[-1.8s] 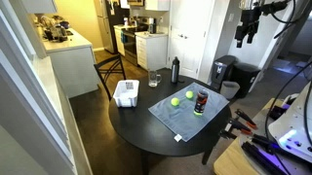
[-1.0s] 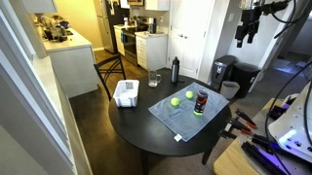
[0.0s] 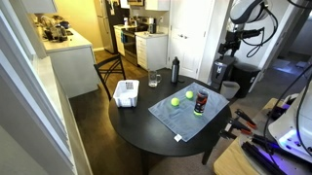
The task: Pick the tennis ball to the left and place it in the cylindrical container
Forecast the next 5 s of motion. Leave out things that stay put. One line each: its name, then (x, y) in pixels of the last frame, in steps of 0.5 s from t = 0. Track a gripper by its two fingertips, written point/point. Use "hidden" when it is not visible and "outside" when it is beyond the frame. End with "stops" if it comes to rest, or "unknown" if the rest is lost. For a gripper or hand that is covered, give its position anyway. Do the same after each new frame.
gripper: (231, 57)/(221, 60) (219, 60)/(210, 63) (210, 62)/(201, 65) (209, 61)/(200, 64) (209, 61)/(200, 64) (197, 61)/(189, 64) (183, 71)/(176, 73) (181, 82)/(175, 84) (180, 89)/(174, 91) (179, 92)/(173, 95) (180, 95)/(175, 97)

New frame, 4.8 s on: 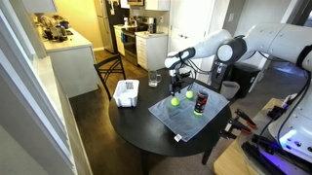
gripper: (180, 93)/(174, 96) (181, 97)/(175, 99) (181, 97)/(175, 99) (183, 101)/(178, 104) (180, 100)/(176, 104) (180, 99)/(177, 104) (178, 96)/(176, 102) (178, 99)/(176, 105) (176, 99)/(174, 105) (176, 100)/(174, 105) (175, 96)/(173, 100)

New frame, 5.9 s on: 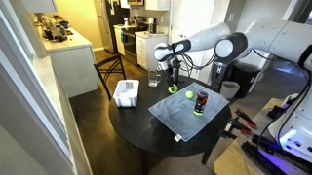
yellow-green tennis ball: (173, 88) (174, 88) (175, 87) (176, 87) (173, 85) (168, 80) (172, 75) (176, 71) (187, 76) (197, 81) (206, 85)
gripper: (175, 89)/(174, 91) (176, 89)/(175, 90) (178, 87)/(177, 89) (179, 87)/(178, 88) (176, 88)/(175, 89) (169, 79)/(169, 81) (168, 73)/(170, 75) (176, 71)/(180, 71) (186, 76)/(190, 78) (204, 86)/(208, 89) (205, 83)/(211, 87)

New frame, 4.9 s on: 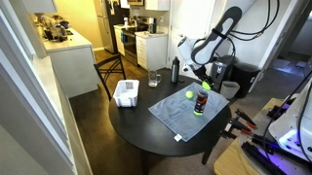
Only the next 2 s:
yellow-green tennis ball: (207, 85) (203, 86) (204, 87) (200, 106) (200, 106)

